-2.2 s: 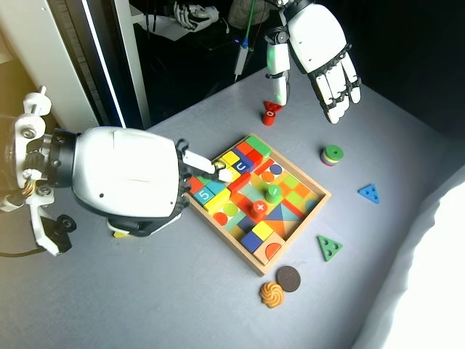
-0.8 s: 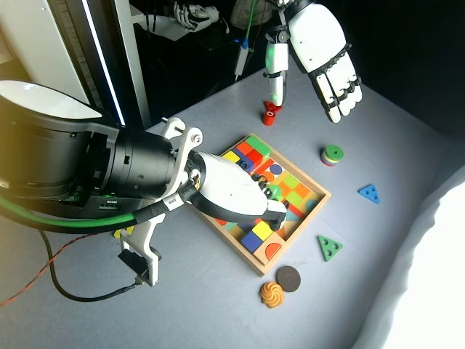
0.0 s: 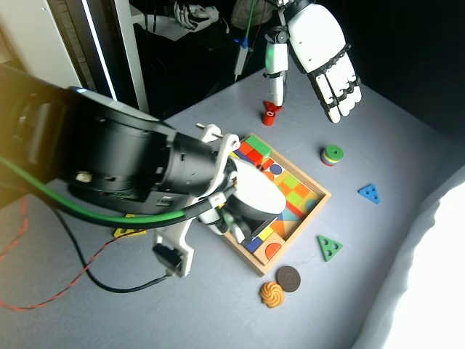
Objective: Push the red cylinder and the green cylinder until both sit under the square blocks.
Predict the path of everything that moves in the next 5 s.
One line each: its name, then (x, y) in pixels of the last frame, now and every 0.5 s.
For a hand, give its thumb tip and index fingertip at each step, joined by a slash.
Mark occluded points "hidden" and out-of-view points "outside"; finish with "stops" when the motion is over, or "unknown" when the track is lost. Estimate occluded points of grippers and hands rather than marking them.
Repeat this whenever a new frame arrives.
left robot hand: (243, 198)/(264, 198) (243, 200)/(263, 199) (239, 206)/(259, 204) (235, 207)/(255, 206) (224, 211)/(244, 210) (201, 215)/(222, 216) (197, 209)/(217, 209) (191, 212)/(211, 213) (189, 212)/(209, 212) (192, 209)/(211, 209) (219, 195)/(240, 193)

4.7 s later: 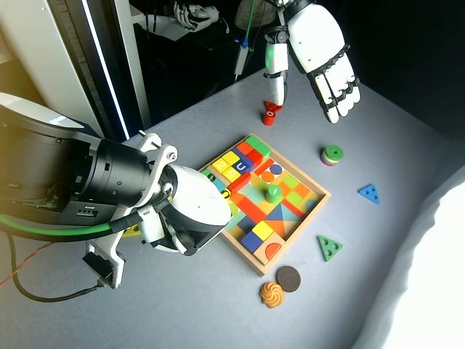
left robot hand: (194, 207)/(214, 207) (236, 187)/(258, 183) (254, 180)/(276, 177) (256, 189)/(277, 187) (256, 189)/(277, 188) (259, 185)/(280, 184) (258, 185)/(280, 184) (246, 188)/(267, 188) (229, 188)/(249, 187) (217, 189)/(237, 189) (218, 186)/(239, 186)

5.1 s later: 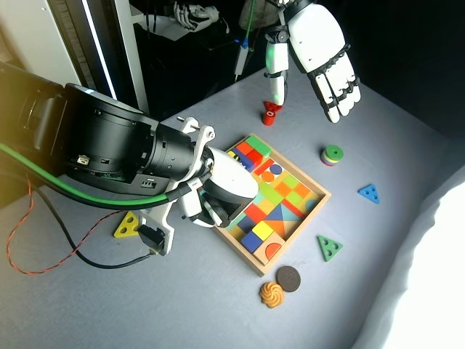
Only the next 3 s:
left robot hand: (219, 185)/(240, 185) (215, 190)/(236, 190) (204, 195)/(225, 194) (198, 197)/(218, 196) (197, 195)/(220, 193) (197, 190)/(226, 185) (198, 185)/(232, 179)

